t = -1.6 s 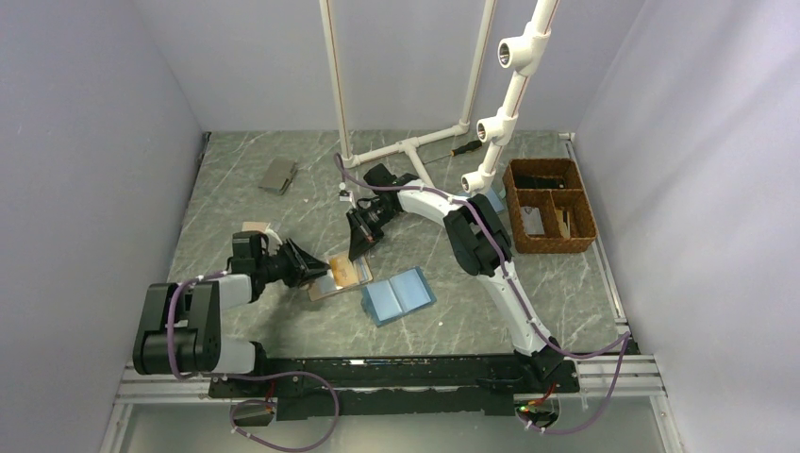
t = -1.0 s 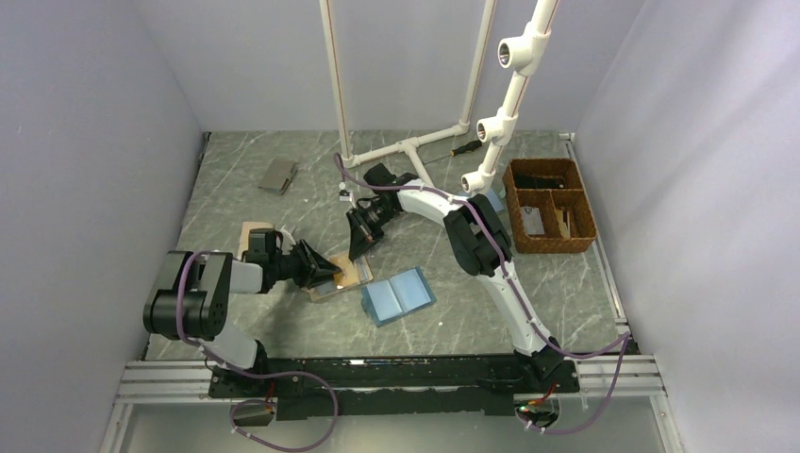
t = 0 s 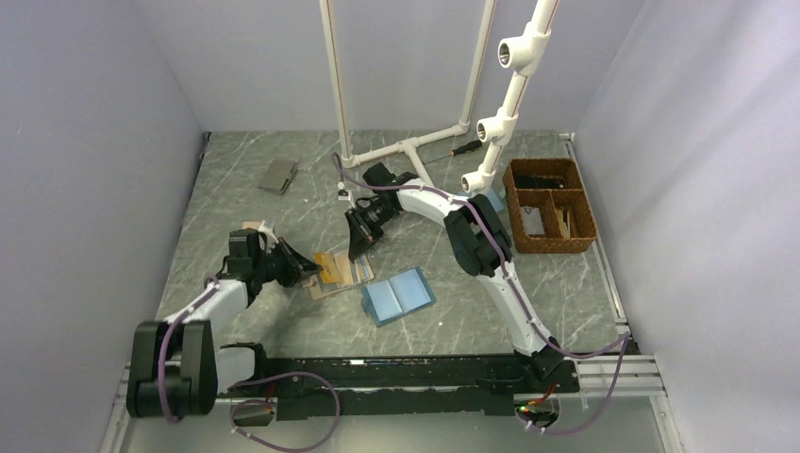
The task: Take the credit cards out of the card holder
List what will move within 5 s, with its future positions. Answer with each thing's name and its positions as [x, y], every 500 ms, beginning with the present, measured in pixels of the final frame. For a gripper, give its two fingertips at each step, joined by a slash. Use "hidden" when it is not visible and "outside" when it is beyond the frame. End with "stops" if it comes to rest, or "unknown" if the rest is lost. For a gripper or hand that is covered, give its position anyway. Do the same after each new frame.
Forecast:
gold credit card: [326, 267] [335, 261] [350, 261] [363, 270] [370, 278] [431, 280] [473, 272] [491, 287] [571, 267] [589, 225] hidden
robot's left gripper: [321, 267]/[321, 267] [314, 256]/[314, 256] [346, 263]/[346, 263] [361, 273]/[361, 273] [357, 267]/[365, 274] [325, 228]/[354, 243] [302, 241]/[335, 257] [297, 249]/[330, 263] stops
robot's right gripper: [350, 259]/[351, 258] [352, 248]/[354, 238] [380, 267]/[368, 242] [379, 268]/[371, 249] [375, 273]/[375, 273] [436, 283]/[436, 283] [480, 272]/[480, 272] [497, 289]/[497, 289] [572, 272]/[572, 272] [602, 219]/[603, 217] [584, 198]/[584, 198]

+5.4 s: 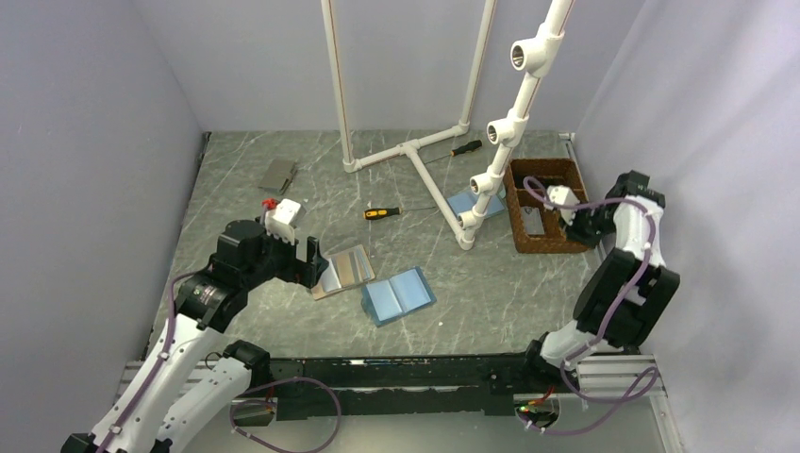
robot's left gripper: [294, 248]/[327, 262] [304, 246]/[334, 254] [322, 261]/[346, 261] [329, 269]/[351, 263] [329, 277]/[352, 268] [335, 275]/[356, 265] [331, 274]/[351, 264] [332, 266]/[344, 261] [331, 269]/[342, 264] [334, 267]/[344, 263] [335, 275]/[345, 271]
robot's right gripper: [568, 240]/[568, 240] [531, 271]/[532, 270] [486, 284]/[486, 283] [450, 297]/[449, 295] [443, 296]/[441, 292] [429, 300]/[428, 296] [402, 280]/[402, 279] [371, 271]/[371, 271] [365, 265]/[365, 265] stops

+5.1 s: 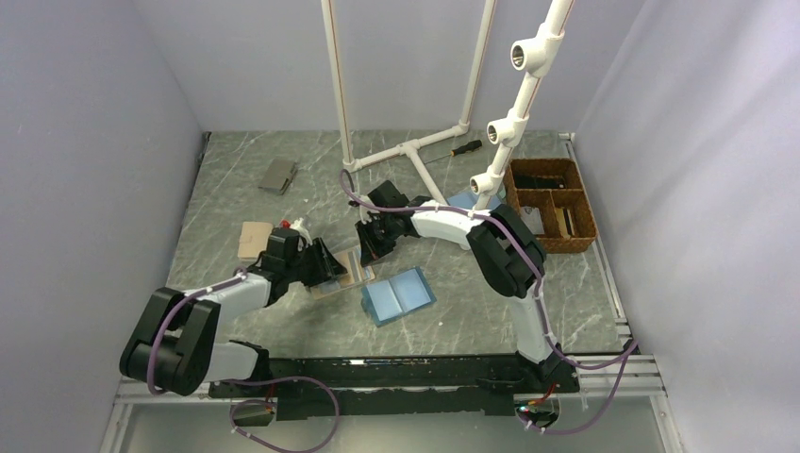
robot's left gripper: [335, 274]/[346, 270] [339, 272]/[350, 267] [339, 272]/[356, 265] [337, 276]/[354, 269] [337, 277]/[354, 270] [337, 279]/[354, 272] [333, 277]/[345, 273] [328, 280]/[344, 273] [330, 282]/[340, 278] [319, 280]/[325, 277] [320, 273]/[320, 273]
robot's right gripper: [362, 264]/[362, 264] [360, 266]/[361, 265] [355, 270]/[360, 266] [352, 271]/[357, 268] [352, 273]/[357, 271] [349, 275]/[349, 275] [341, 275]/[341, 275] [336, 277]/[336, 277] [334, 283]/[334, 283] [336, 280]/[337, 279] [341, 268]/[342, 268]

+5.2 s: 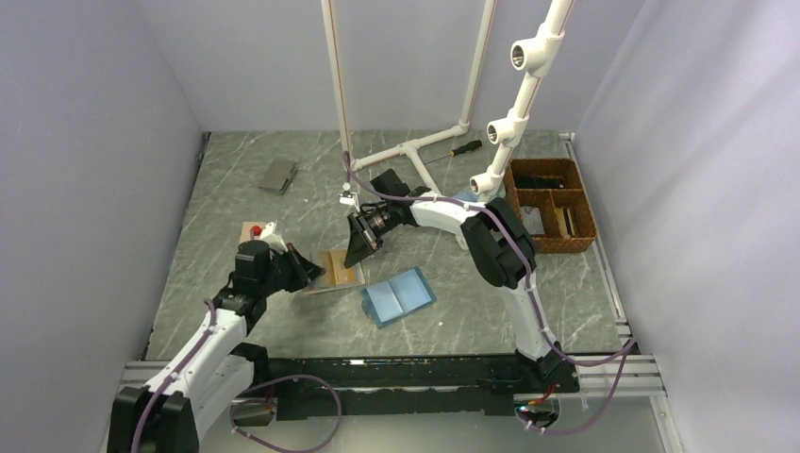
tan card holder: [331, 270] [334, 265] [336, 259] [337, 258] [334, 259] [328, 262] [321, 276] [316, 282] stops
gold credit card: [344, 267] [343, 262] [342, 258] [341, 257] [340, 258] [341, 261] [349, 268] [381, 274] [449, 270] [504, 249] [546, 226]
robot's left gripper: [323, 270]/[323, 270] [331, 262]/[331, 262] [336, 261]/[336, 261] [334, 259]/[335, 258] [329, 260]/[331, 259] [322, 261]/[322, 261] [317, 269]/[317, 269] stops
robot's right gripper: [344, 266]/[345, 266] [345, 261]/[347, 261] [345, 258]/[347, 259] [345, 259]/[345, 259] [346, 262]/[346, 262] [349, 262]/[349, 262] [351, 260]/[351, 260] [377, 276]/[377, 276] [458, 265]/[458, 265] [505, 274]/[505, 274] [559, 270]/[559, 270]

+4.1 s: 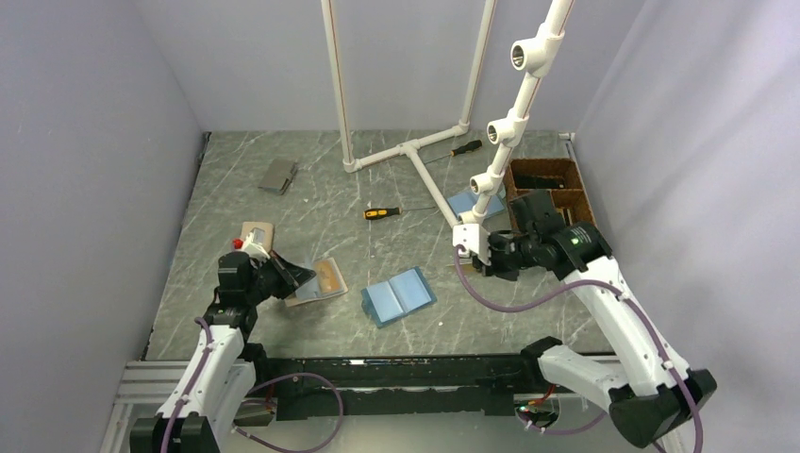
tan card holder: [314, 282] [314, 280] [314, 279] [314, 278] [314, 278] [314, 277] [315, 274] [318, 270] [321, 265] [326, 257] [331, 256]
gold credit card: [472, 267] [515, 243] [557, 220] [575, 202] [568, 205] [565, 217] stops
gold credit card: [326, 277] [327, 276] [327, 275] [328, 274] [328, 274] [328, 273] [329, 272] [333, 269] [337, 267] [340, 259] [343, 256]
robot's left gripper: [314, 272]/[314, 272] [314, 270]/[314, 270] [314, 269]/[314, 269] [314, 268]/[314, 268] [314, 267]/[314, 267] [314, 267]/[314, 267] [314, 267]/[314, 267] [318, 262]/[318, 262] [323, 260]/[323, 260] [325, 247]/[325, 247] [328, 251]/[328, 251]
robot's right gripper: [478, 269]/[478, 269] [518, 277]/[518, 277] [570, 253]/[570, 253] [584, 208]/[584, 208] [576, 210]/[576, 210] [570, 221]/[578, 218] [572, 226]/[582, 223] [542, 264]/[548, 258] [477, 296]/[476, 287] [400, 294]/[398, 289] [383, 281]/[384, 271]

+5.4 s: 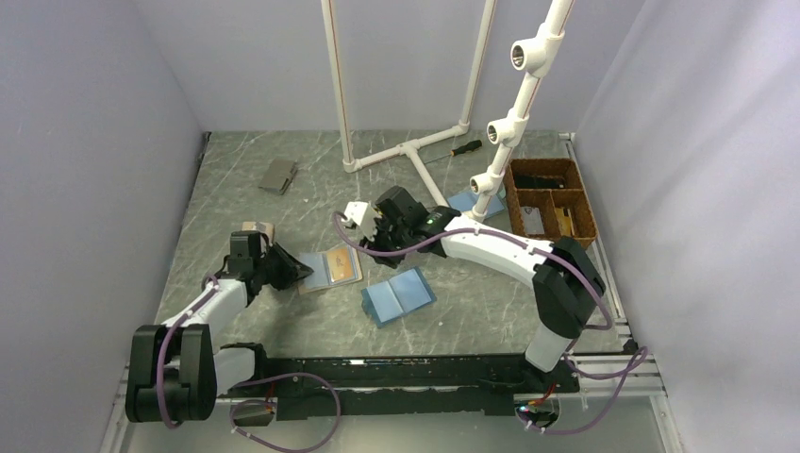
robot's left gripper: [309, 272]/[311, 270] [288, 282]/[299, 269] [305, 261]/[317, 252] [320, 260]/[325, 255] [323, 267]/[328, 262] [324, 268]/[329, 262] [324, 267]/[328, 262] [324, 266]/[324, 266] [323, 263]/[323, 263] [322, 266]/[322, 266] [322, 274]/[326, 268]
robot's right gripper: [377, 262]/[381, 250] [351, 269]/[359, 248] [348, 262]/[355, 259] [344, 259]/[348, 258] stops

